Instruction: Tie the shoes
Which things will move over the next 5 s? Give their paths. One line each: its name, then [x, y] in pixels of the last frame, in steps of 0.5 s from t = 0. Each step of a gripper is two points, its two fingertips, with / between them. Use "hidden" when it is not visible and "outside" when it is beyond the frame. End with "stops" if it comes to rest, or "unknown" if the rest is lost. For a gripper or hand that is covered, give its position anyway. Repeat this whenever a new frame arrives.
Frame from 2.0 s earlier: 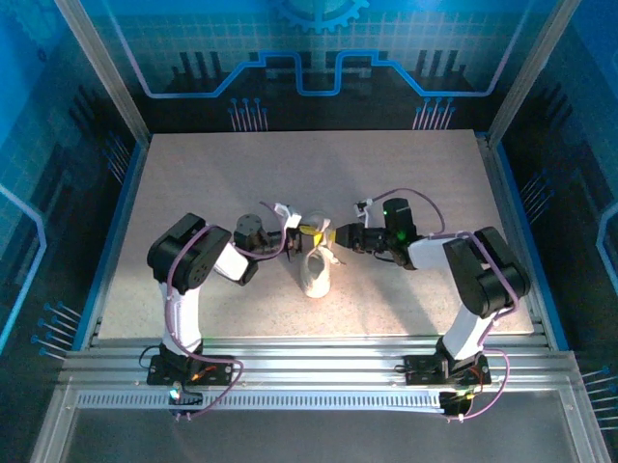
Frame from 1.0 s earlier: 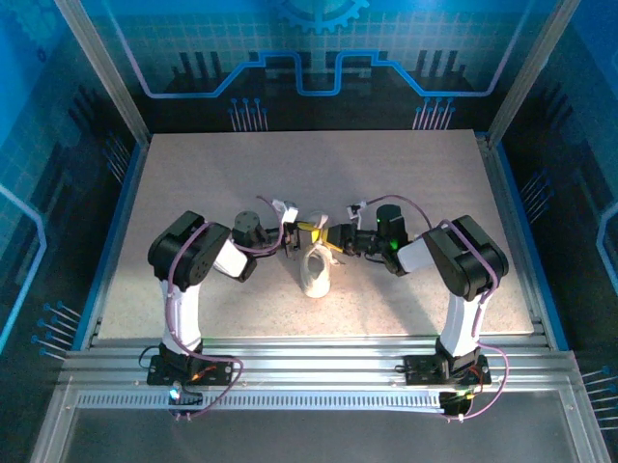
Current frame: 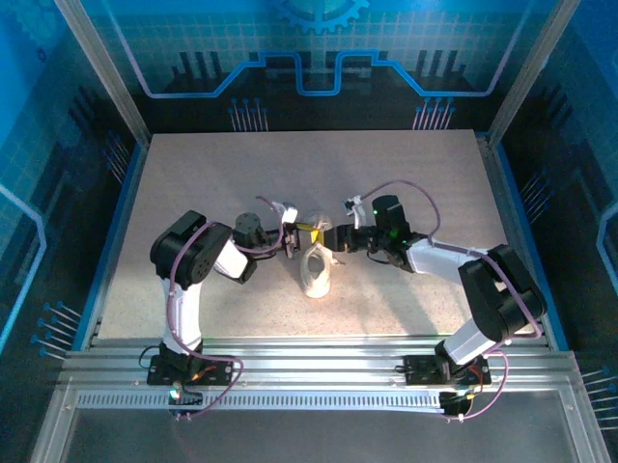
robot's right gripper: [320, 238]/[329, 237] [318, 242]/[323, 241] [324, 239]/[324, 239] [319, 238]/[323, 236] [327, 231]/[330, 231] [329, 233]/[338, 231] [319, 236]/[329, 231] [320, 238]/[323, 236] [322, 235]/[322, 235] [317, 237]/[325, 235] [329, 223]/[344, 218]

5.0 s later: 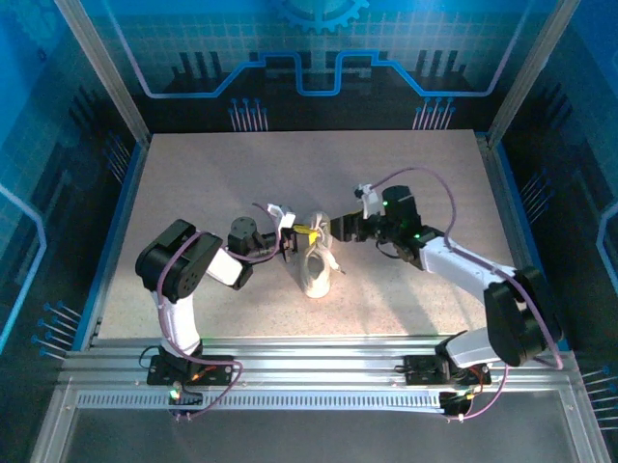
robot's right gripper: [329, 224]/[344, 219] [327, 220]/[331, 219] [317, 225]/[318, 225] [317, 240]/[318, 239] [317, 238]/[321, 234] [309, 242]/[312, 238] [319, 237]/[323, 233] [322, 221]/[326, 218] [312, 232]/[313, 230] [312, 238]/[313, 236] [313, 238]/[313, 238]

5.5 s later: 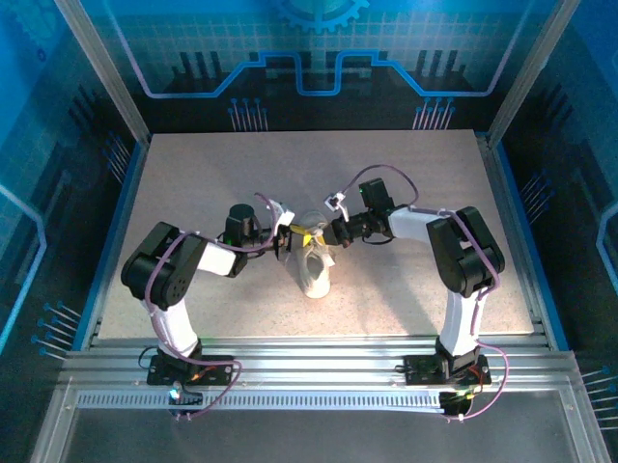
robot's left gripper: [310, 235]/[310, 235] [313, 237]/[314, 238] [314, 241]/[314, 242] [313, 241]/[314, 241] [314, 243]/[315, 243] [315, 245]/[315, 246] [312, 242]/[314, 244] [303, 235]/[315, 240] [275, 233]/[285, 235] [288, 256]/[299, 261] [299, 261]/[300, 262]
robot's right gripper: [317, 238]/[317, 238] [316, 237]/[316, 237] [315, 234]/[315, 234] [312, 232]/[312, 231] [309, 220]/[309, 220] [308, 218]/[309, 215] [315, 214]/[323, 210] [330, 217]/[339, 216] [329, 224]/[339, 224] [312, 226]/[322, 225] [311, 227]/[318, 226]

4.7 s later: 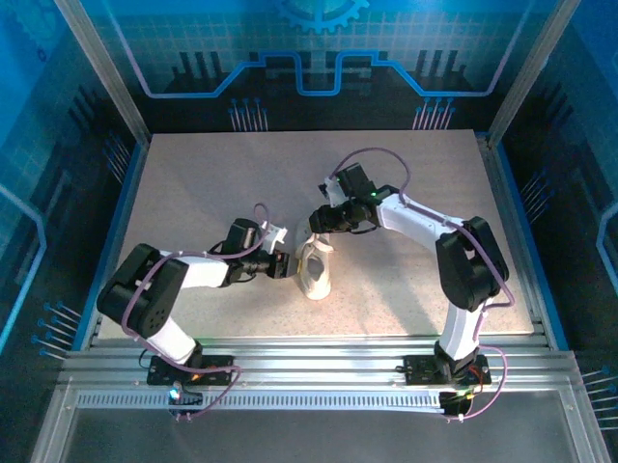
robot's left gripper: [292, 260]/[301, 264] [300, 258]/[300, 258] [327, 260]/[334, 262] [304, 228]/[316, 232] [257, 227]/[270, 226] [256, 233]/[268, 233] [263, 233]/[273, 233] [264, 236]/[274, 237] [271, 230]/[281, 229] [285, 229]/[293, 226] [298, 235]/[304, 231]
robot's right gripper: [312, 228]/[321, 227] [309, 224]/[314, 224] [304, 226]/[310, 225] [313, 210]/[325, 209] [298, 224]/[312, 223] [281, 219]/[291, 217] [292, 212]/[309, 206] [298, 228]/[302, 227] [298, 225]/[298, 225] [298, 230]/[298, 230] [305, 234]/[305, 234]

